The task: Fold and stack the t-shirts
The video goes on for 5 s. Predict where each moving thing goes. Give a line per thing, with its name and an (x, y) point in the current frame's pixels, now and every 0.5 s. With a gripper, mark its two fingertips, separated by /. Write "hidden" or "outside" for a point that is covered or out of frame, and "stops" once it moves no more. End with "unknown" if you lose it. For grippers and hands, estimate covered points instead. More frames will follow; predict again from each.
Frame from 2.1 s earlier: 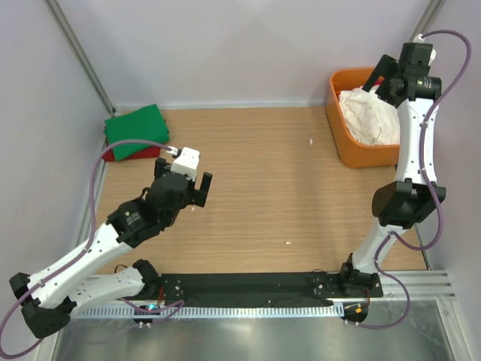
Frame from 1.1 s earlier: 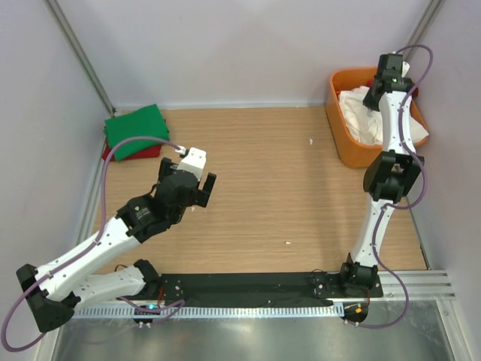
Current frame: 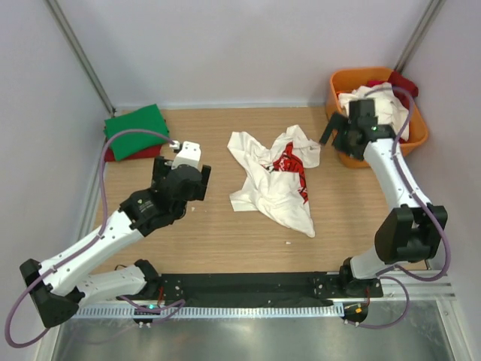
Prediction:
white t-shirt with red Coca-Cola print: (275, 178) (275, 178) (275, 178) (275, 178) (266, 178) (254, 179) (243, 180) (243, 183) (246, 187) (250, 195) (251, 197)
robot's left gripper: (167, 174)/(197, 180) (199, 182)/(225, 187) (218, 193)/(237, 191) (239, 189)/(239, 189) (213, 167)/(213, 167) (191, 197)/(191, 197) (187, 197)/(187, 197) (185, 197)/(185, 197) (182, 197)/(182, 197) stops
robot's right gripper: (324, 142)/(348, 152) (297, 170)/(321, 177) (292, 185)/(316, 190) (296, 198)/(321, 202) (274, 186)/(297, 187) (235, 170)/(255, 168) (234, 183)/(248, 181) (246, 187)/(249, 186) (257, 182)/(260, 182) (287, 215)/(311, 219) (284, 225)/(303, 231)

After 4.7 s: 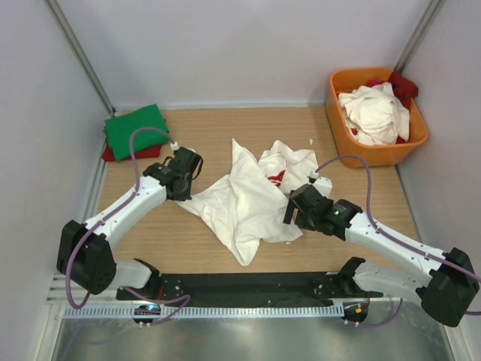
white t-shirt with red Coca-Cola print: (251, 197) (251, 197) (251, 197) (249, 183) (244, 178) (245, 190) (255, 190) (264, 191) (268, 192) (268, 192) (253, 187)
robot's left gripper: (179, 197)/(179, 197) (179, 198)/(179, 198) (180, 198)/(180, 198) (172, 177)/(172, 177) (95, 139)/(95, 139) (69, 139)/(69, 139) (163, 68)/(164, 68) (177, 120)/(198, 116) (193, 152)/(215, 147) (202, 169)/(223, 164) (175, 152)/(195, 148)
robot's right gripper: (286, 218)/(310, 223) (287, 229)/(302, 234) (290, 230)/(295, 231) (301, 180)/(301, 180) (384, 127)/(384, 127) (391, 124)/(391, 124) (328, 93)/(329, 93) (298, 119)/(321, 124) (289, 140)/(313, 146) (290, 157)/(315, 163) (288, 163)/(313, 167)

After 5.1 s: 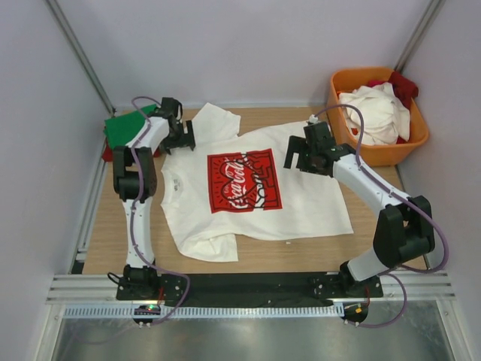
robot's left gripper: (173, 153)/(193, 149) (175, 148)/(203, 146) (202, 242)/(226, 245) (235, 248)/(254, 253) (228, 254)/(241, 258) (235, 257)/(235, 257) (215, 256)/(215, 256) (193, 262)/(193, 262) (194, 272)/(194, 272) (205, 270)/(205, 270) (210, 270)/(210, 270)
robot's right gripper: (287, 165)/(311, 169) (287, 155)/(312, 159) (295, 174)/(321, 178) (300, 184)/(325, 188) (300, 187)/(326, 191) (300, 189)/(326, 193) (304, 191)/(330, 195) (315, 190)/(342, 198) (326, 197)/(349, 212) (337, 221)/(349, 242) (342, 224)/(345, 229)

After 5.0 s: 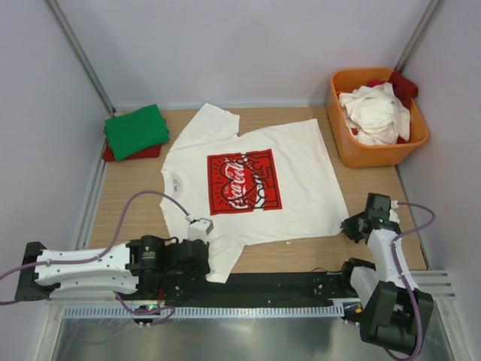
white t-shirt with red Coca-Cola print: (247, 187) (247, 187) (247, 183) (247, 175) (247, 170) (248, 169) (248, 168) (248, 168) (248, 168) (247, 169) (240, 172)
robot's left gripper: (209, 269)/(209, 269) (198, 261)/(198, 261) (186, 234)/(186, 234) (185, 186)/(185, 186) (179, 167)/(179, 167) (183, 158)/(183, 158) (163, 157)/(185, 155) (165, 202)/(187, 194) (172, 218)/(185, 211) (172, 214)/(172, 214) (151, 223)/(169, 209)
robot's right gripper: (342, 227)/(344, 229) (346, 224)/(346, 225) (345, 211)/(346, 211) (343, 191)/(343, 191) (338, 176)/(338, 176) (334, 176)/(334, 176) (331, 166)/(348, 184) (320, 175)/(341, 190) (320, 184)/(342, 198) (314, 187)/(336, 198) (270, 185)/(294, 184)

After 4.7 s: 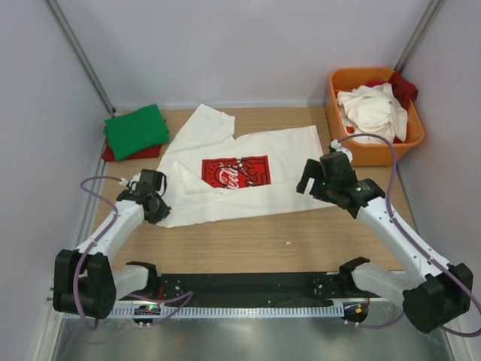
robot's left gripper: (162, 218)/(165, 216) (151, 202)/(170, 190) (144, 204)/(163, 194) (132, 206)/(150, 196) (132, 207)/(151, 196) (133, 207)/(152, 196) (134, 206)/(152, 196) (135, 206)/(153, 195) (144, 202)/(162, 191) (171, 201)/(186, 189) (175, 207)/(189, 196)
robot's right gripper: (299, 187)/(323, 194) (234, 184)/(254, 177) (191, 187)/(203, 176) (185, 195)/(196, 183) (186, 191)/(192, 184) (196, 179)/(196, 179) (212, 163)/(212, 163) (211, 160)/(221, 152) (241, 149)/(261, 141) (284, 185)/(305, 186) (293, 199)/(313, 204)

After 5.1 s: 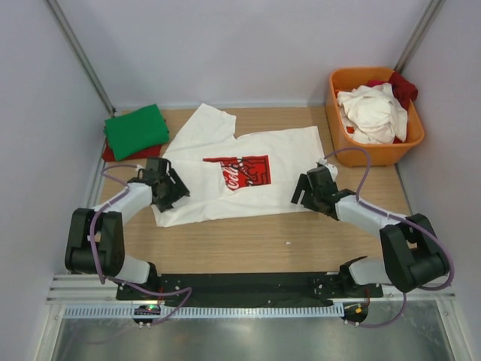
white t-shirt with red Coca-Cola print: (240, 172) (239, 183) (239, 187) (239, 187) (239, 187) (240, 187) (240, 187) stops
robot's left gripper: (174, 206)/(188, 195) (163, 223)/(180, 212) (163, 182)/(184, 172) (186, 113)/(201, 105) (196, 119)/(208, 109) (207, 120)/(211, 117) (208, 123)/(208, 123) (198, 116)/(198, 116) (194, 144)/(194, 144) (193, 141)/(193, 141) (190, 140)/(190, 140)
robot's right gripper: (294, 200)/(313, 206) (298, 218)/(316, 228) (307, 215)/(327, 229) (298, 197)/(319, 206) (293, 194)/(314, 202) (293, 195)/(314, 203) (290, 193)/(313, 201) (305, 124)/(324, 133) (305, 133)/(319, 138) (305, 144)/(316, 148) (310, 145)/(310, 145)

